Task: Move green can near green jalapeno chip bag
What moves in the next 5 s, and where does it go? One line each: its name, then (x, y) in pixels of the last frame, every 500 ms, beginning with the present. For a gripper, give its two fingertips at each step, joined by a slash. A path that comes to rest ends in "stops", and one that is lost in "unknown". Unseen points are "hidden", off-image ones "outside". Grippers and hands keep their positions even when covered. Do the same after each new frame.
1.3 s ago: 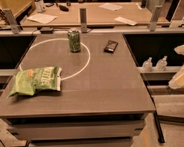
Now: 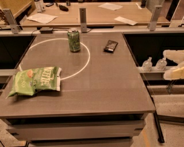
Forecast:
robot gripper: (165, 76)/(164, 53) (147, 66)/(154, 45) (134, 58)/(148, 39) (123, 53)/(143, 35) (118, 50)/(139, 33) (113, 48)/(135, 31) (106, 45)/(126, 27) (97, 44)/(116, 25) (90, 42)/(109, 26) (86, 46)/(105, 29) (83, 49)/(101, 33)

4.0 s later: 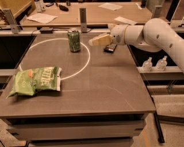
green soda can: (74, 40) (74, 40) (74, 40) (74, 40) (74, 40) (74, 40) (74, 40) (75, 39) (77, 37) (79, 35) (78, 37)
robot gripper: (90, 42)/(109, 26) (86, 46)/(105, 29) (83, 49)/(101, 33) (79, 52)/(97, 35) (75, 51)/(92, 35) (71, 49)/(87, 34) (69, 46)/(80, 34) (68, 42)/(75, 34) (71, 41)/(77, 32) (74, 40)/(80, 31) (73, 42)/(79, 32)

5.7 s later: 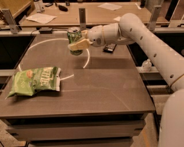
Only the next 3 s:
green soda can: (75, 41) (70, 47) (67, 53) (64, 61) (62, 66) (61, 67) (59, 67)
green jalapeno chip bag: (36, 81) (36, 81) (36, 81) (36, 81) (35, 81) (33, 82) (32, 82)
robot gripper: (69, 47)/(75, 36) (64, 53)/(69, 41) (61, 59)/(66, 47) (58, 68)/(64, 55) (56, 73)/(61, 60) (54, 75)/(59, 61) (53, 75)/(58, 61)

